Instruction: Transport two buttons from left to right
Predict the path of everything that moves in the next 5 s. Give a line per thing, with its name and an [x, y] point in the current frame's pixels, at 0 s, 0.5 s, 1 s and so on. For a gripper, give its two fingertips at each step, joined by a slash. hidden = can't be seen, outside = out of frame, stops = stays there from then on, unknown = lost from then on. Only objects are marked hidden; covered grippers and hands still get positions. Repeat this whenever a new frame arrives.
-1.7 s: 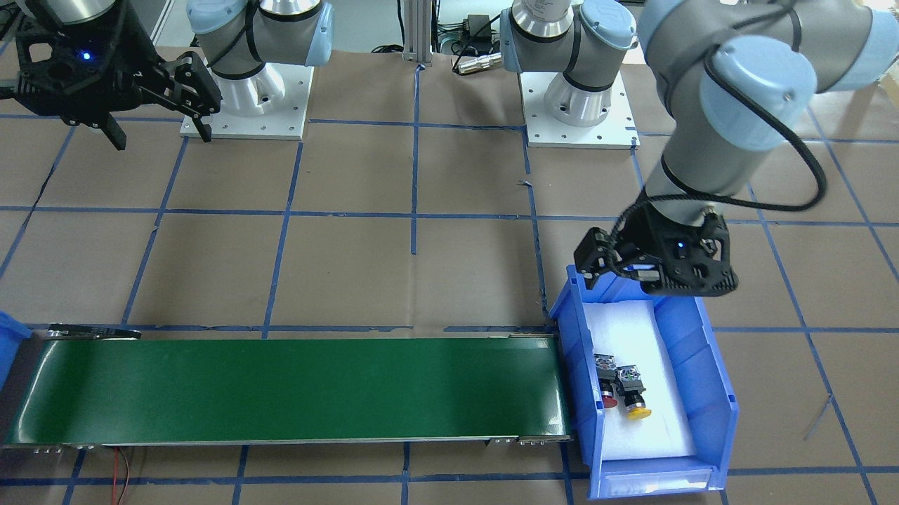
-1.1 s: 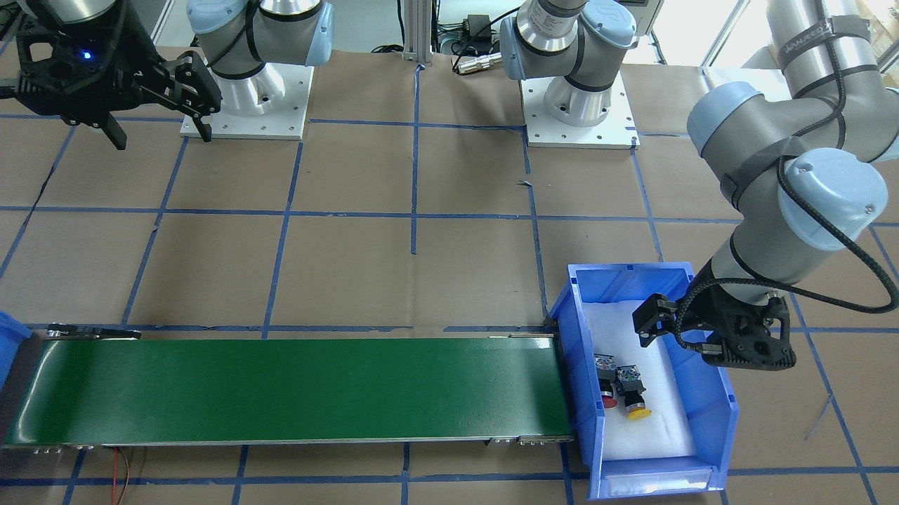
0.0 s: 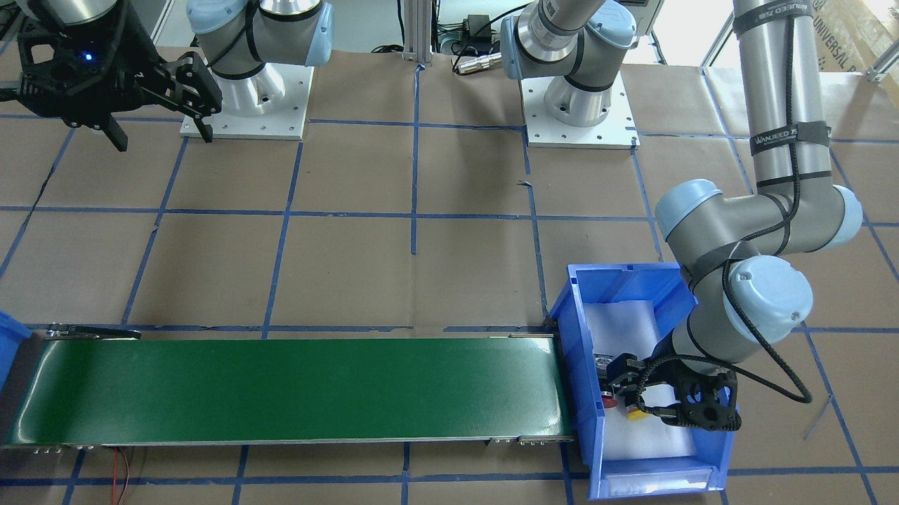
yellow push button: [634, 391] [634, 391] [635, 392] [638, 392] [642, 384] [646, 370] hidden hidden hidden hidden [467, 400]
robot's left gripper: [674, 392]/[618, 387] [669, 399]/[615, 393] [666, 401]/[616, 396] [657, 401]/[622, 398] [655, 408]/[636, 406] [665, 390]/[643, 388] [632, 361]/[609, 360] [536, 381]/[514, 380] [498, 399]/[477, 398] [542, 394]/[481, 392] [659, 406]/[591, 403]

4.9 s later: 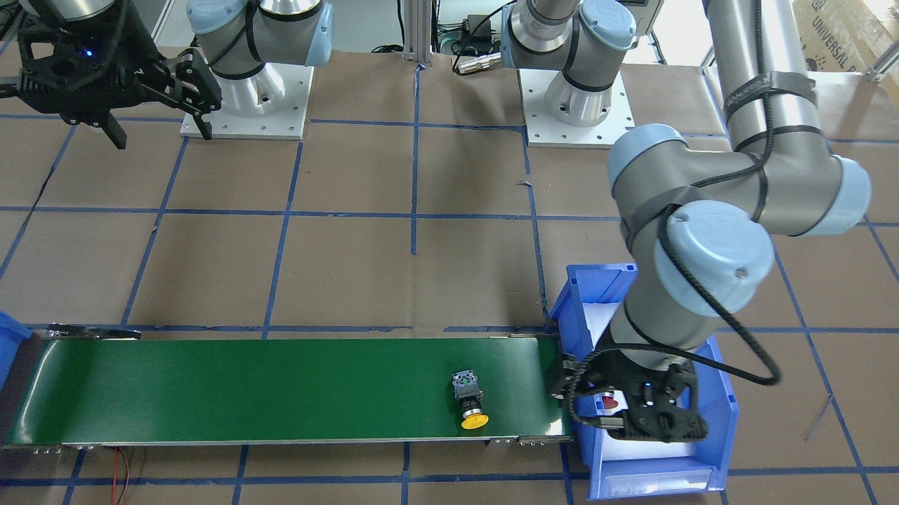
yellow push button: [469, 400] [460, 400] [451, 400] [443, 400] [435, 400] [426, 400] [416, 400] [407, 400] [398, 400] [390, 400] [380, 400]
robot's left gripper: [627, 402]/[560, 400] [690, 413]/[626, 407] [679, 407]/[624, 397] [679, 400]/[631, 388] [657, 394]/[617, 383] [647, 390]/[610, 379] [644, 391]/[607, 380] [635, 395]/[600, 384] [638, 400]/[602, 389] stops

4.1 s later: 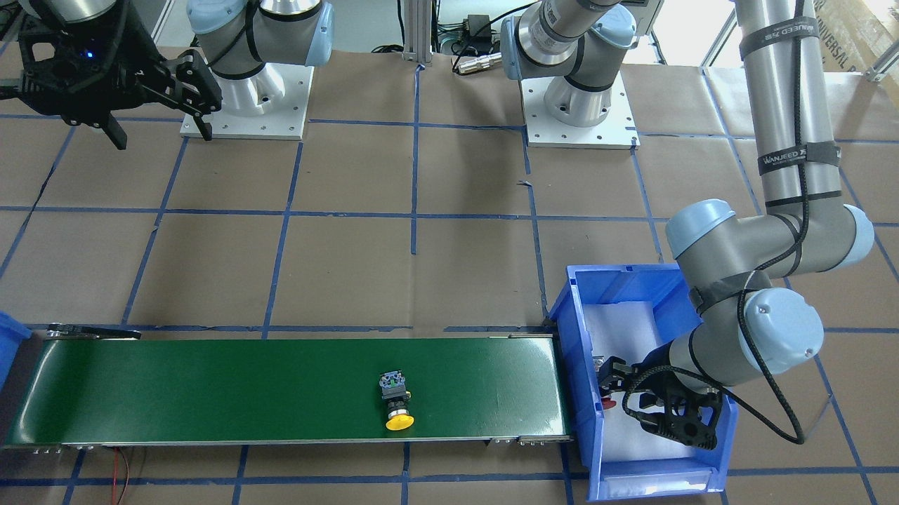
yellow push button: [396, 400] [387, 400] [378, 400] [368, 400] [358, 401] [348, 401] [339, 401] [329, 401] [320, 401] [311, 402] [302, 402]
robot's left gripper: [639, 401]/[603, 389] [639, 401]/[603, 390] [638, 402]/[602, 391] [633, 401]/[606, 393] [629, 400]/[611, 394] [628, 399]/[616, 395] [628, 398]/[620, 396] [633, 403]/[614, 396] [636, 409]/[618, 397] [634, 417]/[616, 398] [629, 422]/[611, 399]
robot's right gripper: [207, 138]/[129, 145] [207, 138]/[129, 146] [207, 138]/[129, 146] [207, 139]/[129, 147] [207, 139]/[129, 147] [207, 140]/[128, 148] [207, 139]/[128, 147] [207, 143]/[129, 151] [210, 213]/[134, 222] [258, 303]/[187, 316] [292, 364]/[227, 378]

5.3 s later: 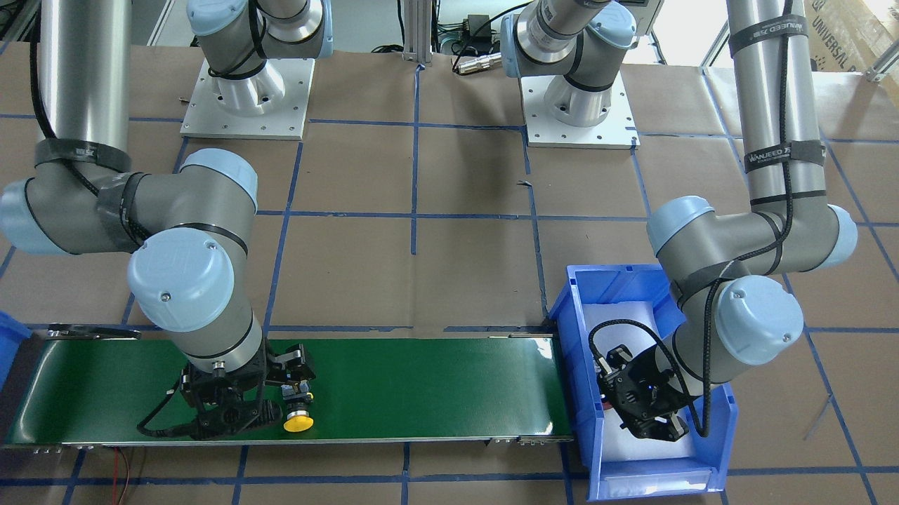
yellow push button: [296, 403] hidden hidden hidden hidden [95, 404] hidden hidden hidden hidden hidden
red push button: [604, 384] hidden hidden hidden hidden [601, 381] [609, 378] [618, 375] [611, 377] [567, 390] [531, 402]
robot's left gripper: [624, 422]/[607, 399] [616, 421]/[600, 397] [614, 416]/[598, 392] [611, 412]/[596, 389] [607, 406]/[601, 396] [613, 406]/[610, 402] [625, 409]/[622, 405] [644, 405]/[640, 400] [645, 402]/[640, 398] [590, 410]/[584, 407] [544, 422]/[539, 420]
robot's right gripper: [296, 385]/[231, 399] [300, 391]/[236, 405] [300, 391]/[241, 404] [285, 393]/[255, 400] [241, 398]/[212, 403] [118, 392]/[86, 396] outside outside outside outside outside

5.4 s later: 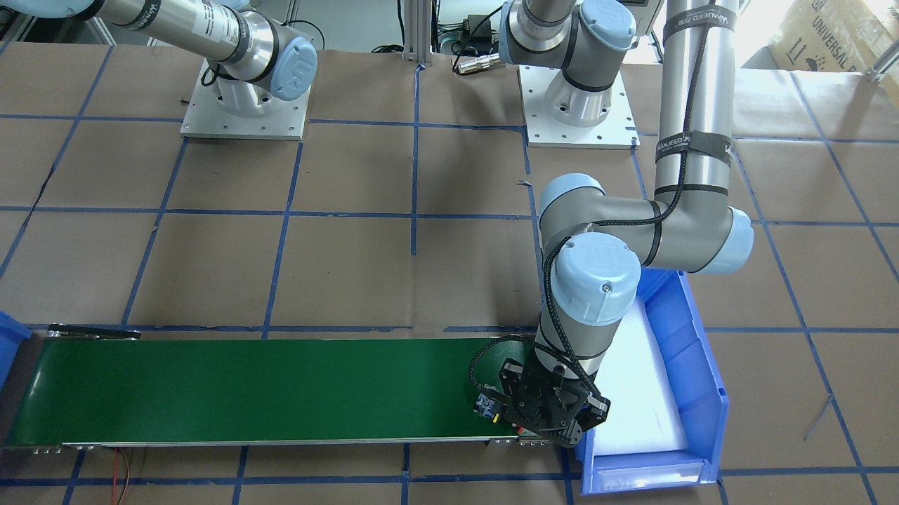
red push button: [500, 412] [491, 412] [482, 411] [471, 411] [461, 411] [452, 411] [442, 411] [433, 411] [423, 411] [413, 412] [403, 412]
robot's left gripper: [555, 428]/[528, 416] [590, 420]/[529, 394] [651, 419]/[586, 399] [674, 417]/[611, 400] [689, 408]/[628, 396] [693, 393]/[634, 390] [688, 376]/[631, 377] [686, 368]/[631, 371] [685, 364]/[630, 369] [694, 366]/[639, 367] [693, 366]/[638, 365]
robot's right gripper: outside outside outside outside outside outside outside outside outside [59, 383]/[6, 400] [177, 367]/[131, 391]

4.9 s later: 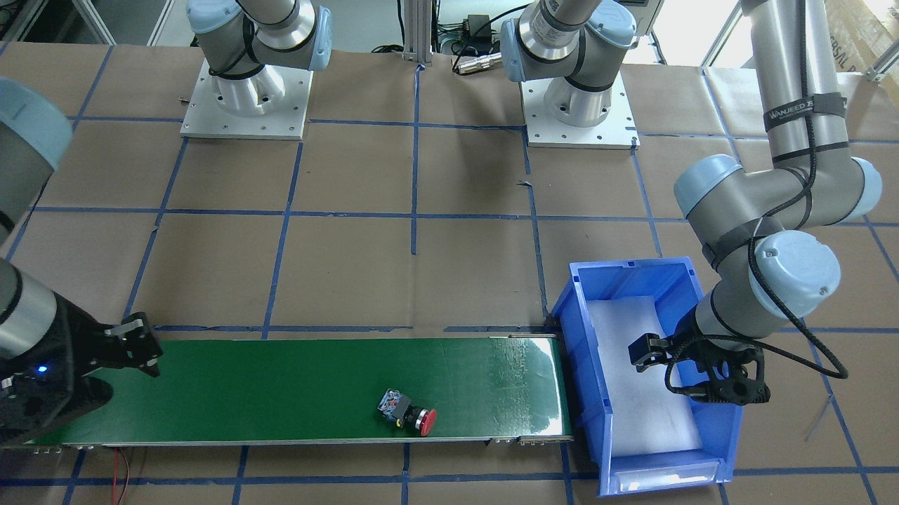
red push button: [406, 412] [397, 412] [388, 412] [378, 412] [370, 413] [362, 414] hidden hidden hidden hidden hidden
robot's left gripper: [694, 366]/[639, 366] [692, 367]/[637, 365] [696, 376]/[640, 368] [699, 382]/[643, 373] [691, 375]/[635, 371] [687, 363]/[633, 363] [680, 345]/[628, 350] [676, 330]/[624, 336] [683, 324]/[633, 331] [689, 325]/[640, 332] [697, 341]/[643, 347]
robot's right gripper: [148, 370]/[101, 392] [239, 371]/[197, 397] [319, 375]/[286, 403] [351, 364]/[321, 393] [361, 364]/[332, 392] [362, 373]/[334, 401] [357, 382]/[328, 411] [350, 386]/[320, 416] [338, 388]/[307, 418] [332, 386]/[303, 418] [321, 389]/[295, 417]

